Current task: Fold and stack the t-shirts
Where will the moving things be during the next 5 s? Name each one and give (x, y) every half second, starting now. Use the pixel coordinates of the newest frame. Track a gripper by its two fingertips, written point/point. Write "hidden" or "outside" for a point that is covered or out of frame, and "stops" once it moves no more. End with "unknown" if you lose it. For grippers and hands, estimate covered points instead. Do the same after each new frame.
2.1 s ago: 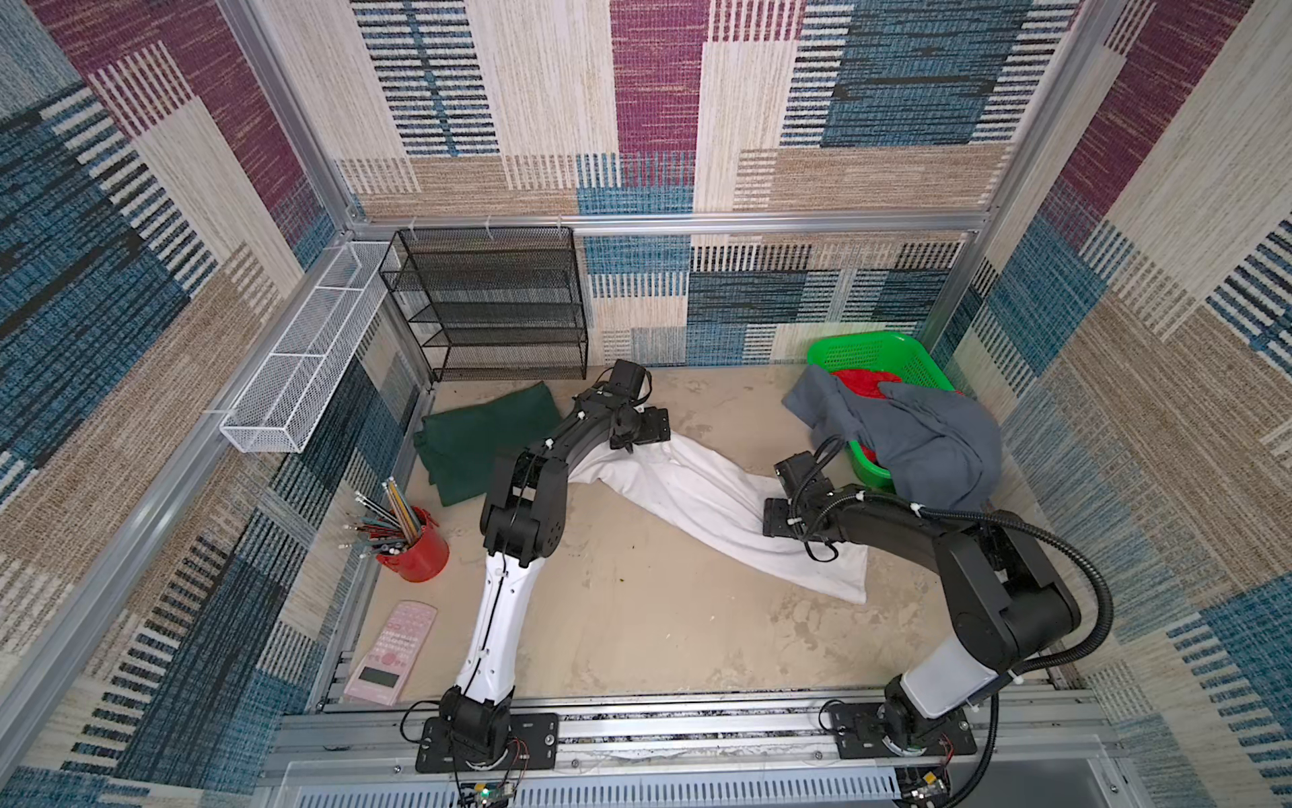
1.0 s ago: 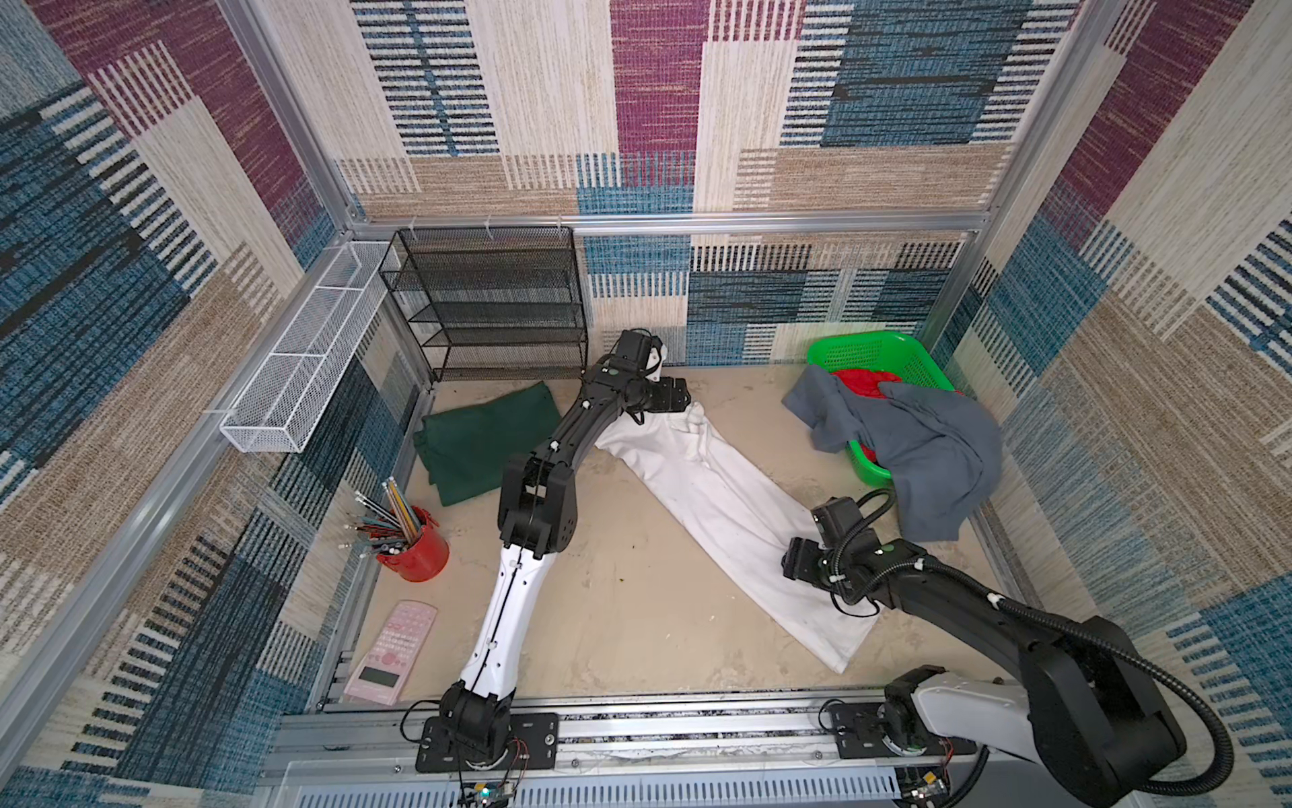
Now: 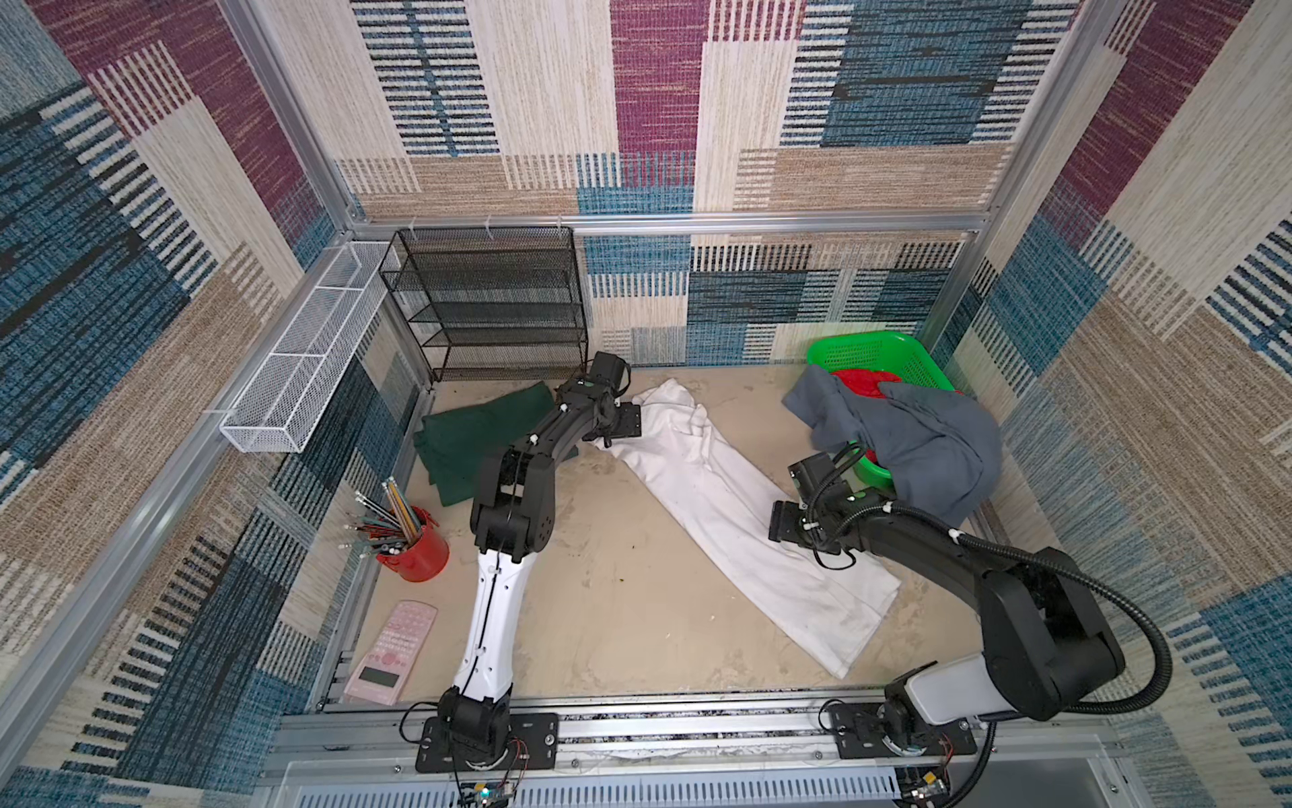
white t-shirt: (747, 519) (743, 520) (729, 524) (720, 526) (718, 527) (717, 525) (719, 524) (736, 519) (751, 515) stops
left gripper: (642, 420)/(640, 434) (648, 409)/(646, 423) (654, 404)/(652, 418) (653, 399)/(652, 415) (645, 403)/(645, 424) (622, 442)/(624, 466) (616, 458)/(618, 482) (619, 464)/(619, 488) (638, 479)/(636, 503) (679, 523)/(673, 548) (711, 582)/(701, 608)
right gripper: (773, 523)/(769, 535) (768, 535)/(765, 547) (734, 543)/(732, 555) (714, 506)/(712, 521) (711, 446)/(710, 465) (691, 414)/(691, 431) (696, 413)/(698, 425) (722, 404)/(723, 415) (747, 392)/(745, 406) (765, 419)/(759, 440) (797, 491)/(789, 514)

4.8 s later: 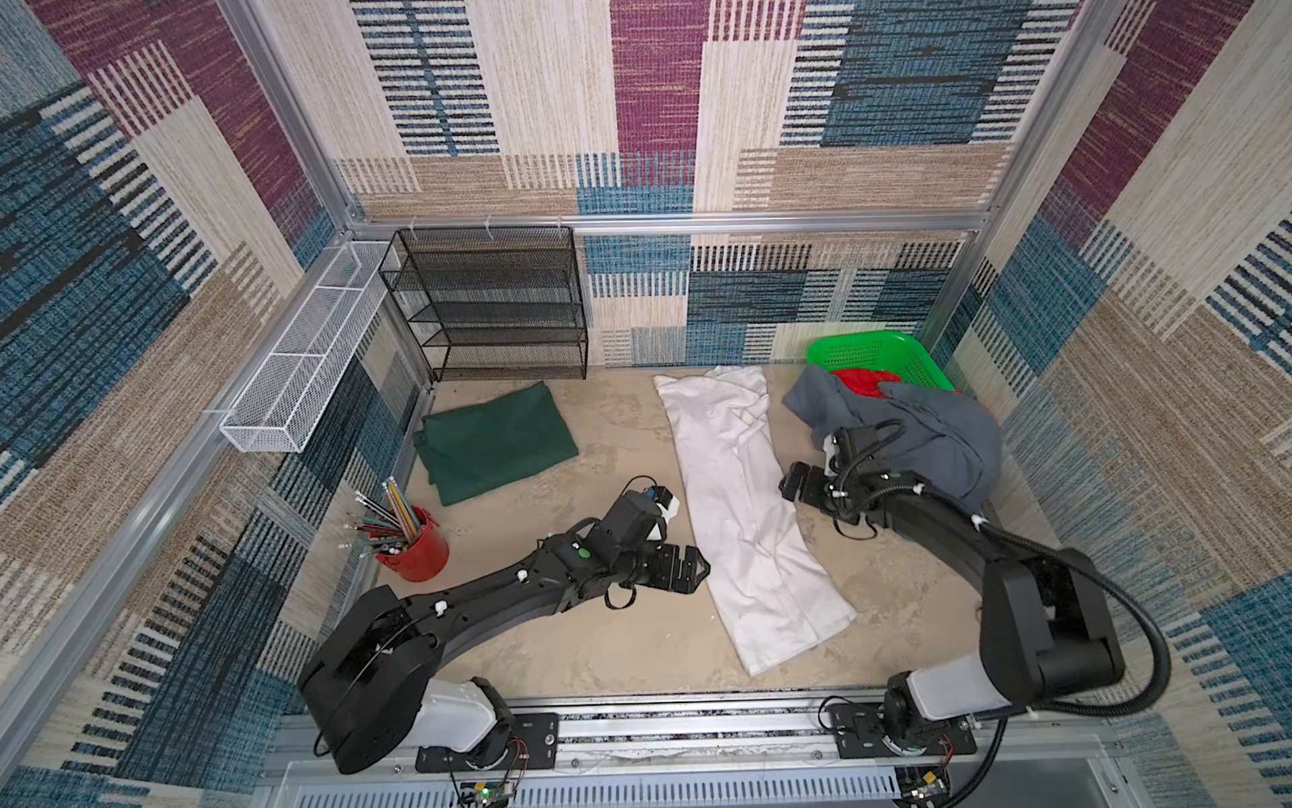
white t-shirt: (751, 515) (751, 515) (751, 515) (751, 515) (747, 515) (744, 515) (735, 512) (723, 511) stops
left gripper: (707, 562)/(698, 588) (717, 612)/(705, 638) (717, 633)/(704, 663) (719, 644)/(707, 675) (722, 645)/(713, 667) (726, 646)/(719, 660) (704, 640)/(700, 650) (681, 633)/(677, 644) (670, 635)/(666, 646) stops
right gripper: (789, 473)/(781, 495) (810, 519)/(801, 543) (812, 540)/(811, 564) (810, 562)/(814, 584) (810, 567)/(815, 589) (810, 573)/(817, 595) (784, 575)/(787, 598) (766, 602)/(768, 625) (753, 623)/(752, 645) (754, 631)/(754, 648) (759, 637)/(761, 647)

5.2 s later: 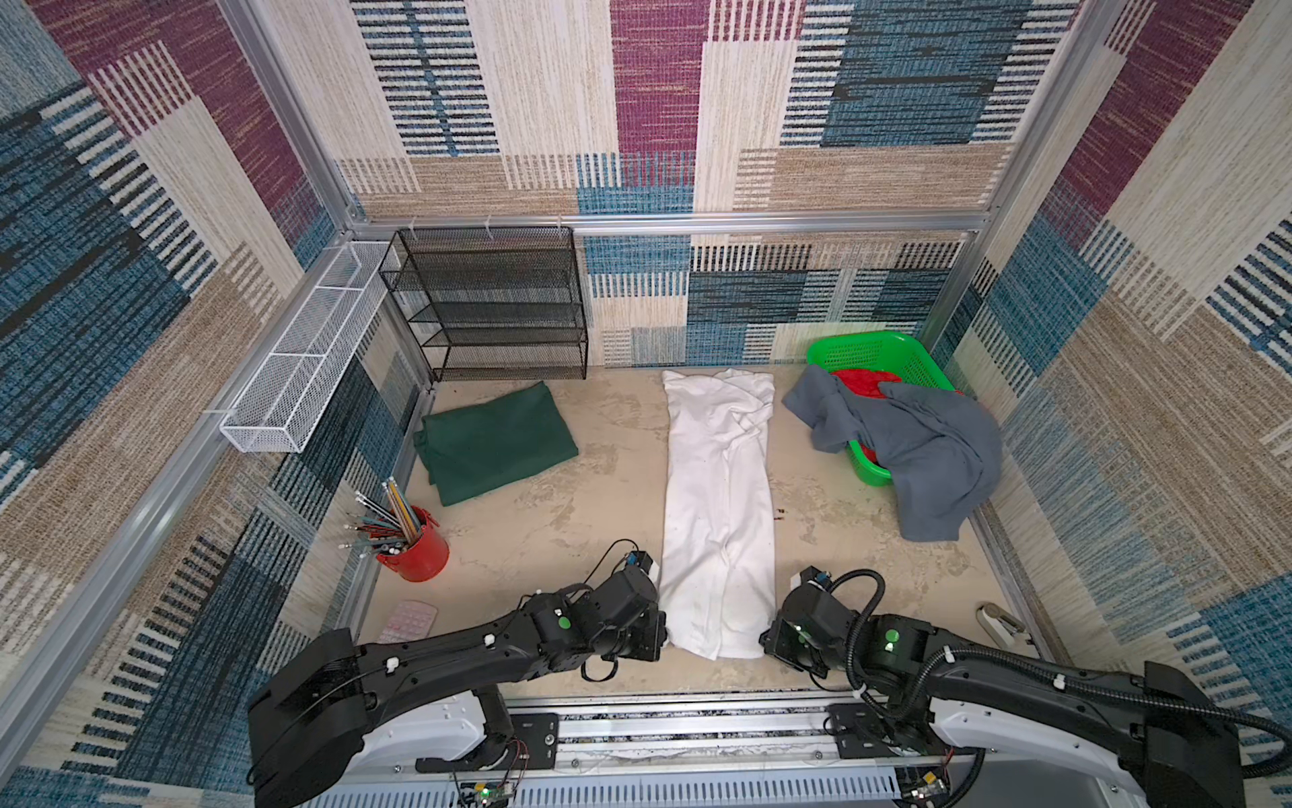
white t-shirt: (721, 513) (717, 509) (719, 490) (721, 471) stops
left gripper: (666, 636)/(662, 646) (664, 628)/(660, 638) (675, 566)/(672, 576) (686, 503)/(684, 513) (687, 486)/(685, 495) (687, 467)/(685, 479) (679, 451)/(677, 480) (672, 492)/(668, 516) (664, 533)/(660, 551) stops
right gripper: (761, 638)/(763, 646) (757, 614)/(759, 622) (758, 564)/(759, 572) (759, 513)/(759, 521) (756, 493)/(756, 501) (753, 473)/(753, 484) (756, 467)/(752, 489) (758, 498)/(759, 518) (761, 529)/(765, 547) (762, 537)/(766, 549) (766, 546)/(769, 554)

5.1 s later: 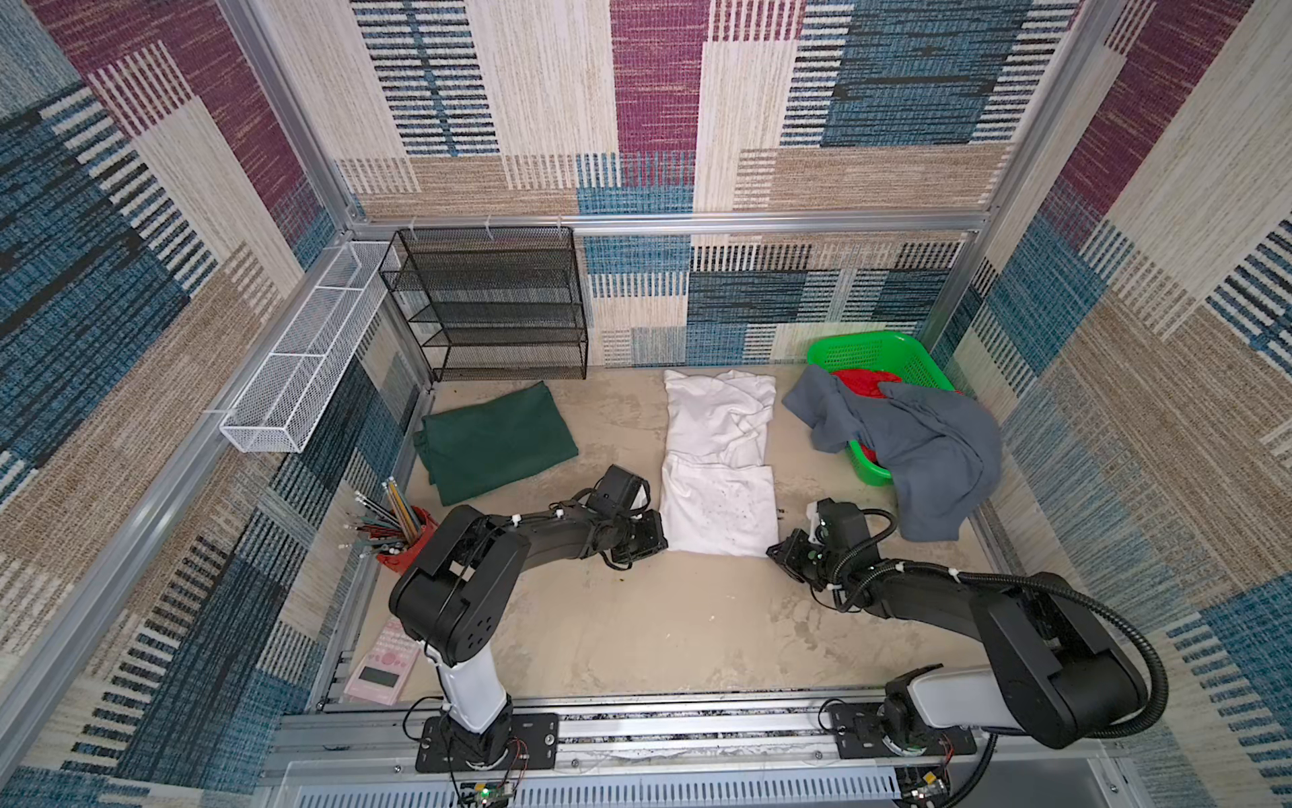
white t-shirt: (719, 463) (719, 463) (719, 461) (719, 464) (715, 481) (715, 499) stops
left gripper: (666, 539)/(664, 547) (666, 537)/(664, 545) (669, 527)/(667, 535) (673, 517)/(670, 525) (676, 534)/(672, 543) (670, 559)/(667, 568) (670, 544)/(668, 554) (672, 520)/(670, 530) (674, 496)/(672, 506) (679, 473)/(677, 482) (684, 450)/(682, 459)
right gripper: (767, 547)/(769, 555) (767, 547)/(769, 555) (768, 534)/(770, 542) (771, 520)/(773, 526) (768, 525)/(770, 531) (778, 530)/(780, 537) (780, 521)/(782, 527) (778, 508)/(780, 514) (776, 495)/(778, 502) (773, 478)/(775, 485) (770, 459)/(772, 467)

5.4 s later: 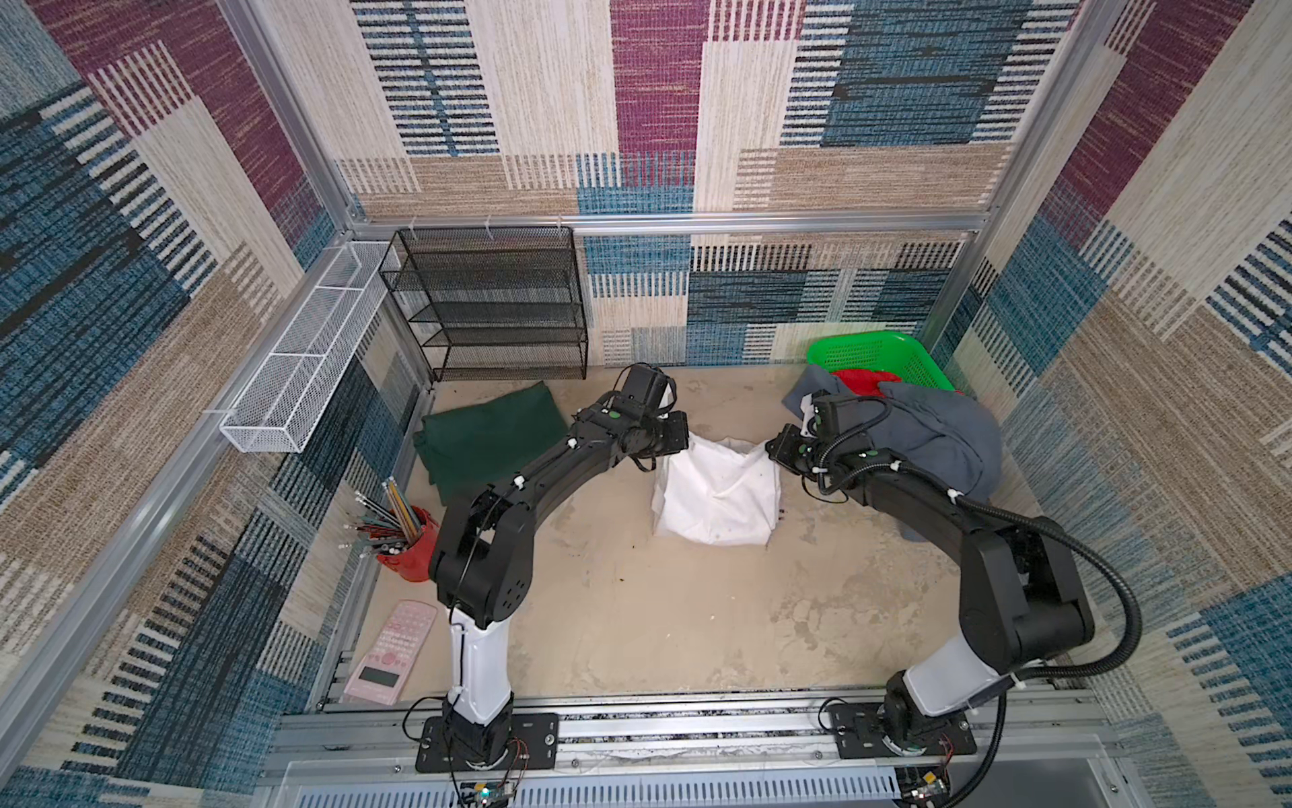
white t-shirt: (717, 491) (717, 490) (717, 490) (717, 489) (693, 469) (670, 450) (646, 430) (594, 420) (545, 413) (517, 409) (502, 420)
left gripper: (688, 432)/(686, 440) (683, 450)/(682, 459) (678, 467)/(677, 478) (672, 485)/(672, 497) (655, 448)/(656, 460) (639, 412)/(640, 423) (622, 376)/(624, 386) (572, 364)/(574, 374) (523, 356)/(525, 366) (486, 350)/(488, 360) (465, 370)/(467, 380)
right gripper: (767, 444)/(769, 452) (767, 452)/(771, 466) (767, 461)/(773, 479) (767, 469)/(775, 493) (765, 474)/(775, 498) (763, 479)/(775, 504) stops

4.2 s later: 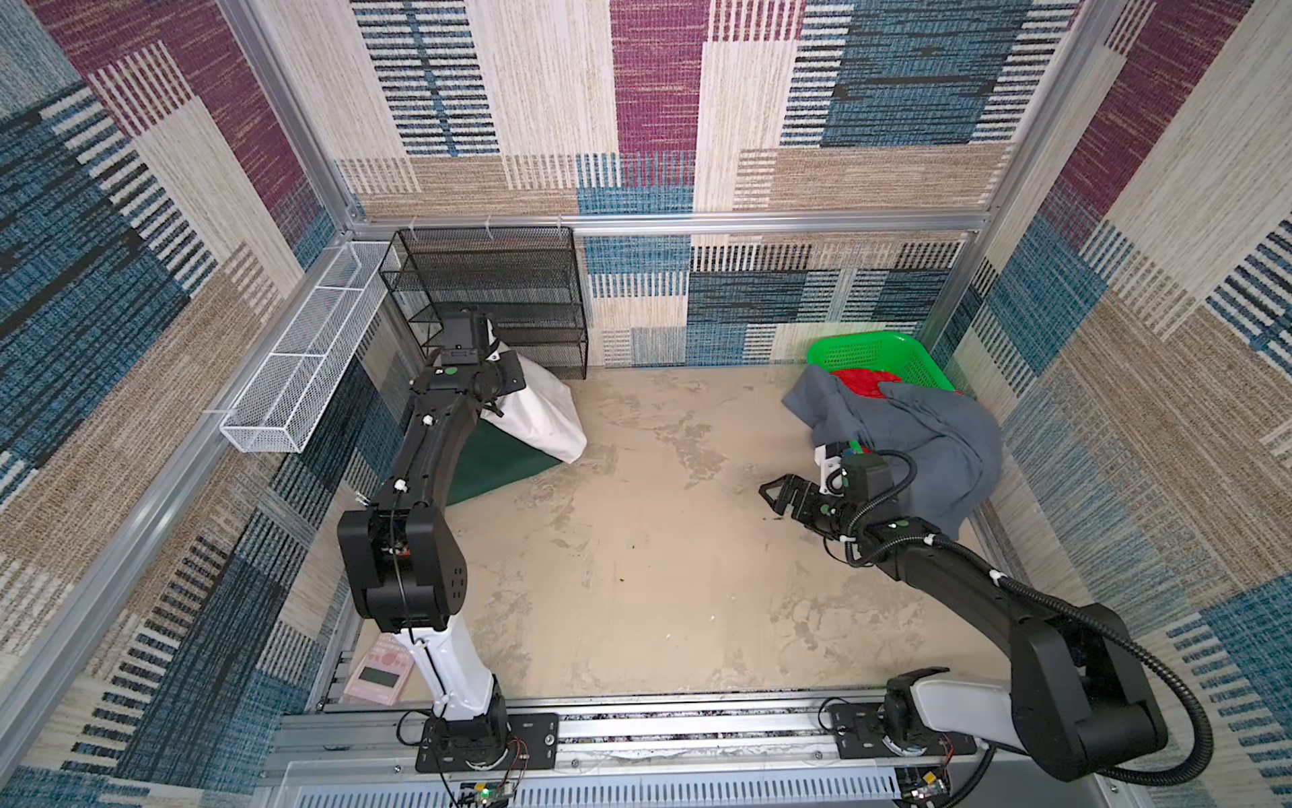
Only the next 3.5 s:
white t-shirt: (533, 410) (507, 408) (499, 428) (488, 438) stops
left gripper: (507, 351)/(509, 362) (472, 349)/(474, 360) (460, 384)/(462, 394) (458, 400)/(465, 413) (526, 447)/(540, 475) (530, 478)/(548, 501) (522, 476)/(541, 491) (517, 475)/(537, 485)
right gripper: (761, 485)/(775, 509) (759, 485)/(773, 509) (757, 481)/(773, 505) (760, 479)/(774, 503) (791, 469)/(795, 498) (834, 471)/(824, 503) (844, 473)/(834, 502) (850, 475)/(840, 501)

